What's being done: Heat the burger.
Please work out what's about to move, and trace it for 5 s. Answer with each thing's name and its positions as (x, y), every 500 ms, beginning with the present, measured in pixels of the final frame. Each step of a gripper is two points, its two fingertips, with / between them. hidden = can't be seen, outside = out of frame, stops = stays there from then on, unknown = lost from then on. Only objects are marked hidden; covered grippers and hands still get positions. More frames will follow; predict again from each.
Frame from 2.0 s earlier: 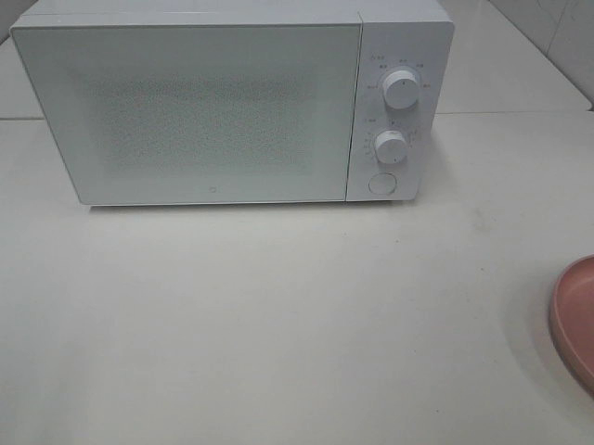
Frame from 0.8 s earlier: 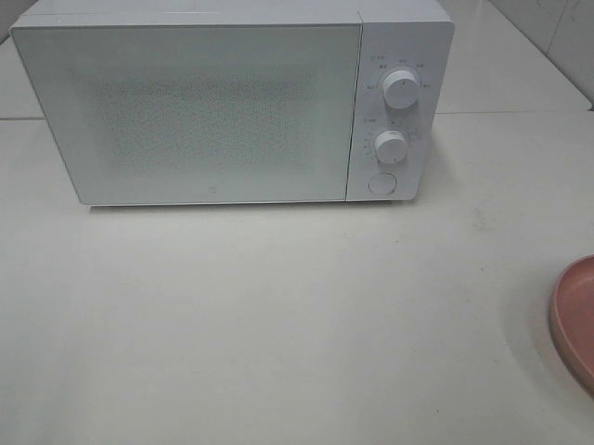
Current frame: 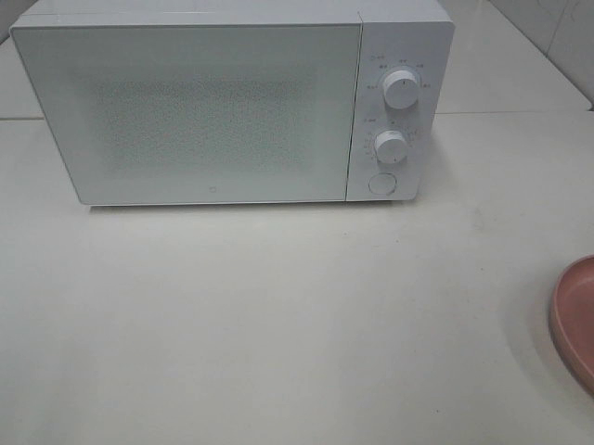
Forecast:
black robot gripper: outside outside (544, 102)/(549, 100) (496, 133)/(502, 130) (446, 155)/(453, 153) (414, 169)/(421, 166) (403, 178)/(409, 174) (415, 194)/(419, 189) (413, 211)/(415, 204) (394, 226)/(396, 219) (387, 206)/(388, 200)

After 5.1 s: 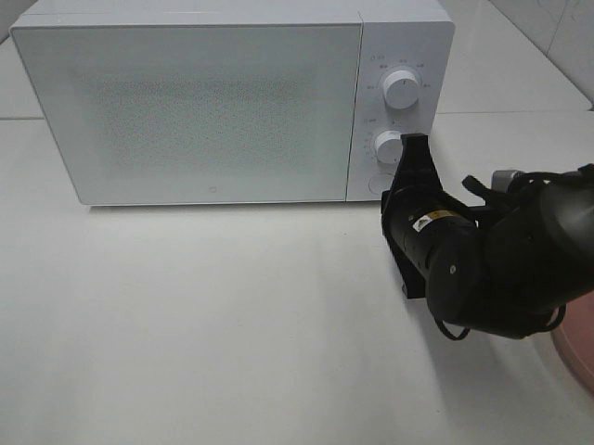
white microwave door: (197, 114) (197, 114) (197, 114) (197, 114) (197, 114) (196, 117) (181, 145) (127, 198) (64, 233) (52, 235) (52, 235)
black robot gripper: (386, 200)/(387, 194) (379, 194)/(380, 188) (377, 191)/(378, 184) (377, 188)/(378, 182) (378, 186)/(379, 179) (377, 186)/(378, 180) (376, 186)/(377, 181) (376, 186)/(377, 181) (376, 186)/(377, 180) (377, 182)/(378, 175) (377, 181)/(379, 174)

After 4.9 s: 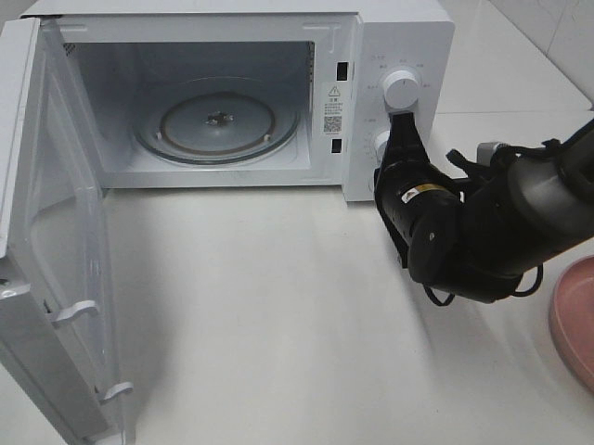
black robot gripper: (379, 177)/(380, 171) (372, 196)/(375, 190) (366, 227)/(371, 222) (381, 301)/(395, 299) (431, 357)/(466, 358) (508, 341)/(551, 340) (563, 298)/(592, 297) (534, 314)/(592, 311) (531, 324)/(592, 321) (522, 330)/(592, 326) (523, 333)/(592, 328)

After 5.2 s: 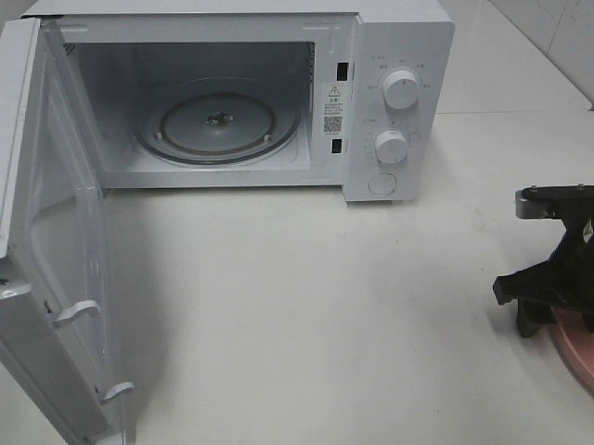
pink plate: (583, 323) (587, 328) (591, 337) hidden hidden hidden hidden (566, 283) (552, 286) (522, 285) (487, 280)
burger: hidden hidden hidden hidden hidden hidden hidden hidden (559, 241) (530, 237) (483, 231)
black robot gripper: (526, 333)/(591, 327) (554, 335)/(575, 330) (566, 347)/(582, 339) (579, 340)/(587, 331) (591, 333)/(592, 322) (592, 330)/(592, 317) (592, 329)/(592, 314) (580, 332)/(584, 313) (554, 323)/(560, 301) (527, 307)/(532, 283) (501, 293)/(505, 268)

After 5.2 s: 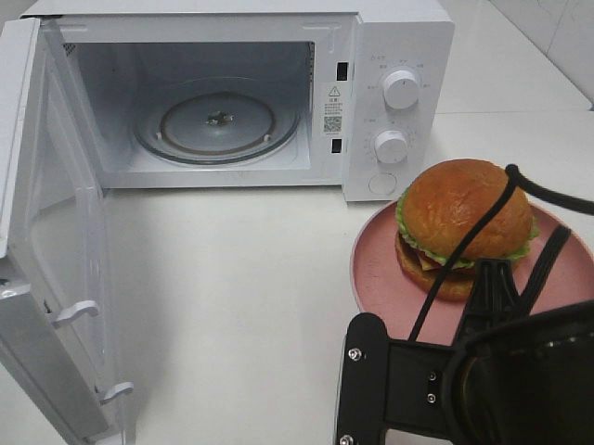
pink plate: (473, 278) (422, 276) (370, 273) (318, 271) (310, 256) (311, 251) (288, 236) (267, 215) (247, 189) (234, 169) (230, 159)
burger: (464, 228) (408, 225) (352, 223) (296, 220) (287, 207) (287, 203) (265, 189) (246, 169) (230, 144) (224, 127) (221, 121)
black robot gripper: (490, 287)/(494, 262) (448, 278)/(449, 255) (405, 269)/(405, 248) (363, 261)/(360, 240) (355, 233)/(352, 212) (358, 216)/(355, 197) (338, 201)/(336, 182) (315, 180)/(313, 162) (290, 156)/(289, 138) (273, 136)/(271, 120) (263, 126)/(261, 111)

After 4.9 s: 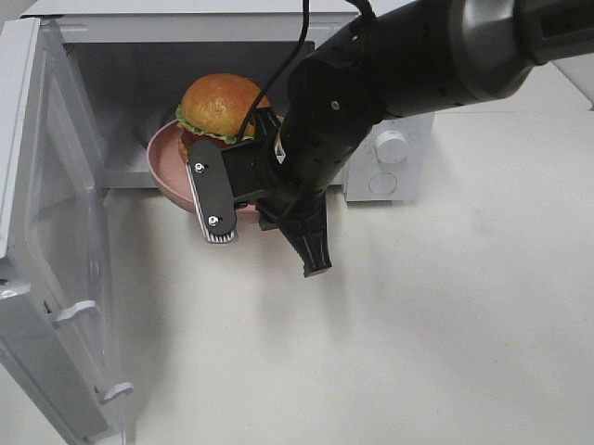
pink plate: (232, 161) (222, 152) (212, 143) (201, 132) (193, 118) (206, 106) (204, 108) (202, 116) (200, 122) stops
burger: (224, 123) (210, 110) (196, 99) (185, 91) (178, 80) (191, 74) (190, 76) (191, 81) (191, 85) stops
black robot gripper: (265, 128)/(264, 112) (253, 120)/(251, 104) (241, 112)/(239, 97) (228, 104)/(227, 90) (220, 93)/(218, 79) (232, 85)/(230, 71) (230, 89)/(228, 75) (230, 103)/(229, 85) (231, 120)/(231, 90) (236, 146)/(242, 75) (240, 172)/(252, 60)

